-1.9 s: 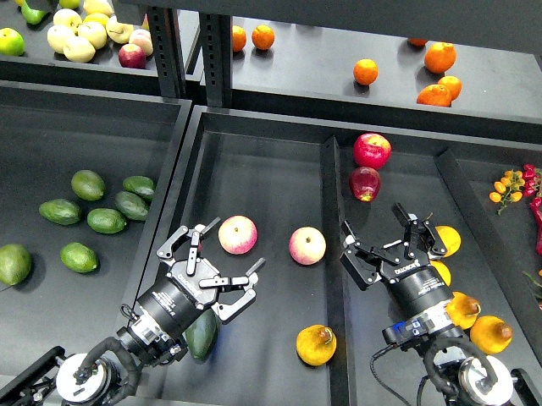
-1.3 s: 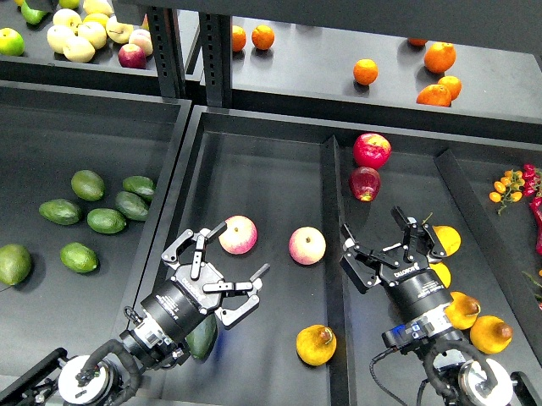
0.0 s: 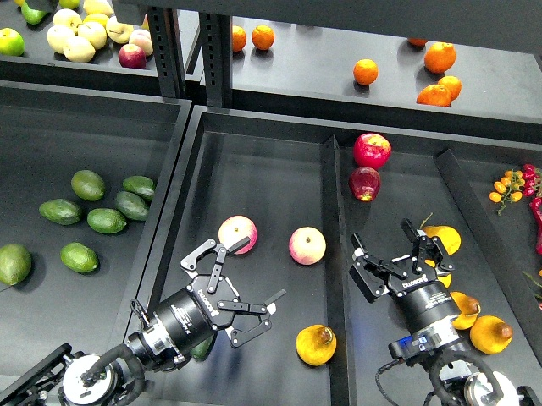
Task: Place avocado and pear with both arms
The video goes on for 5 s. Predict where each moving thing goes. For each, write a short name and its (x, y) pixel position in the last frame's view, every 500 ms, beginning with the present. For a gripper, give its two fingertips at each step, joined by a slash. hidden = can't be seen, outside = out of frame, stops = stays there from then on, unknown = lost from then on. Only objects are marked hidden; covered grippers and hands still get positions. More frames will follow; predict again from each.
robot's left gripper: (250, 248)/(282, 295) (272, 284)/(273, 340) (260, 252)/(229, 289) (226, 306)/(181, 319) (227, 310)/(181, 312) (223, 301)/(178, 301) (228, 319)/(183, 318) (219, 315)/(175, 314) (215, 314)/(171, 314) (213, 321)/(170, 322) (215, 328)/(183, 329)
robot's right gripper: (398, 228)/(354, 240) (408, 225)/(363, 235) (431, 204)/(386, 209) (437, 174)/(392, 178) (435, 168)/(391, 173) (437, 168)/(392, 173) (436, 169)/(391, 174) (434, 170)/(389, 176) (434, 171)/(389, 176) (433, 173)/(388, 178) (433, 176)/(388, 181)

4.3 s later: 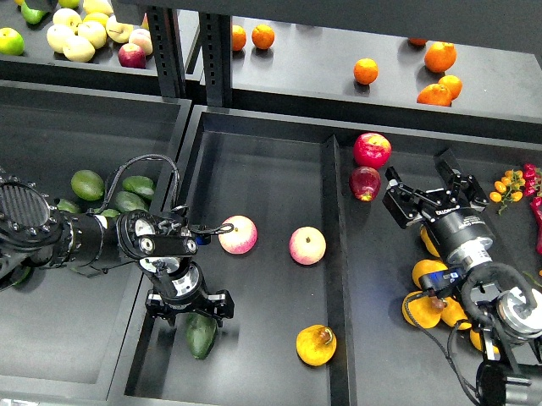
dark green avocado: (201, 332) (202, 333) (206, 336) (216, 334) (197, 274) (149, 244) (106, 264) (92, 275) (93, 283) (94, 290) (94, 290)
robot's left gripper: (212, 316)/(169, 316) (216, 327)/(179, 327) (213, 332)/(191, 333) (223, 326)/(209, 328) (207, 251)/(194, 255) (142, 235)/(128, 240) (102, 255)/(87, 261) (92, 270)/(75, 277) (96, 273)/(67, 284) (100, 270)/(54, 284) (142, 214)/(107, 242)
robot's right gripper: (433, 172)/(389, 177) (433, 174)/(388, 179) (433, 177)/(388, 183) (427, 183)/(383, 189) (427, 180)/(382, 186) (423, 181)/(378, 189) (420, 185)/(375, 193) (418, 188)/(373, 197) (416, 188)/(372, 197) (412, 190)/(367, 200) (420, 183)/(373, 194)

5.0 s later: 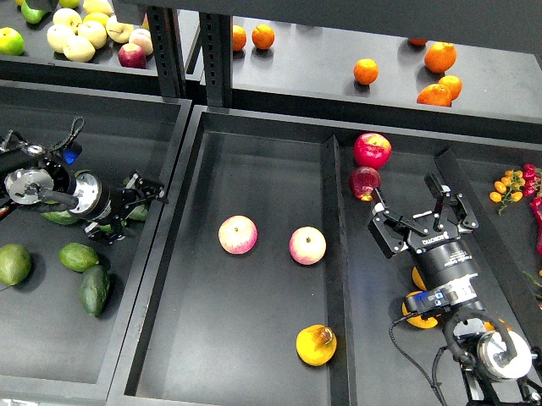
robot's left gripper: (141, 214)/(106, 242) (183, 173)/(178, 218) (225, 172)/(252, 215) (206, 194)/(237, 235) (210, 209)/(240, 251) (215, 210)/(245, 253) stops
robot's right gripper: (420, 183)/(373, 194) (426, 181)/(377, 195) (399, 198)/(354, 219) (408, 217)/(371, 255) (397, 291)/(387, 340) (380, 312)/(379, 362) (357, 317)/(359, 366) (341, 312)/(343, 360) (329, 318)/(331, 363) (325, 324)/(325, 360) (322, 333)/(322, 350)

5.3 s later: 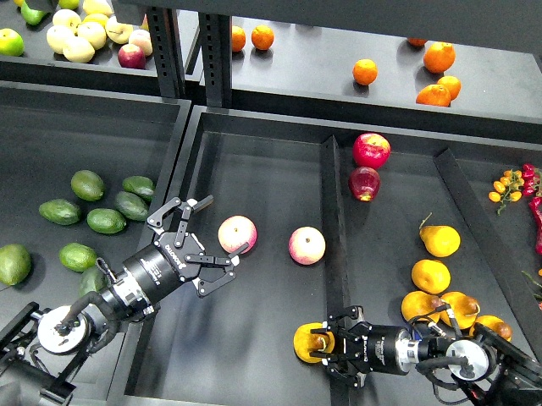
yellow pear: (313, 343) (320, 309) (354, 280) (396, 326) (401, 348) stops
robot's left gripper: (216, 208)/(246, 251) (216, 209)/(246, 253) (216, 210)/(246, 253) (215, 212)/(245, 255) (215, 215)/(245, 258) (214, 217)/(244, 261) (213, 219)/(244, 262) (214, 220)/(245, 264) (212, 223)/(243, 267) (205, 220)/(238, 260) (176, 219)/(213, 243)
robot's right gripper: (321, 334)/(321, 342) (315, 302)/(314, 307) (365, 261)/(363, 265) (407, 328)/(405, 332) (412, 342)/(409, 348) (410, 348)/(406, 356) (417, 338)/(404, 368) (426, 311)/(406, 352) (434, 231)/(398, 260) (393, 221)/(353, 240) (395, 236)/(355, 252)

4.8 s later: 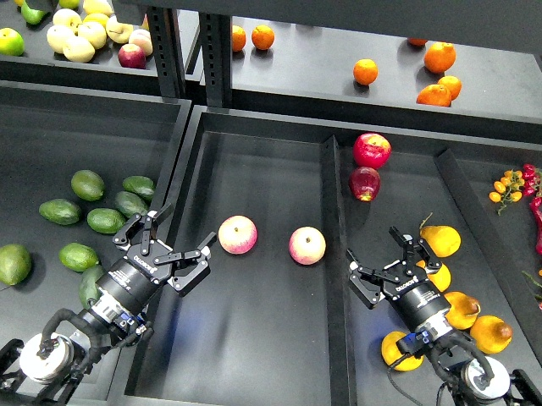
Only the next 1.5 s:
robot's left gripper: (180, 214)/(218, 242) (173, 195)/(212, 217) (190, 170)/(230, 193) (200, 173)/(240, 199)
robot's right gripper: (390, 233)/(350, 251) (399, 232)/(358, 246) (395, 195)/(352, 210) (371, 205)/(329, 223)

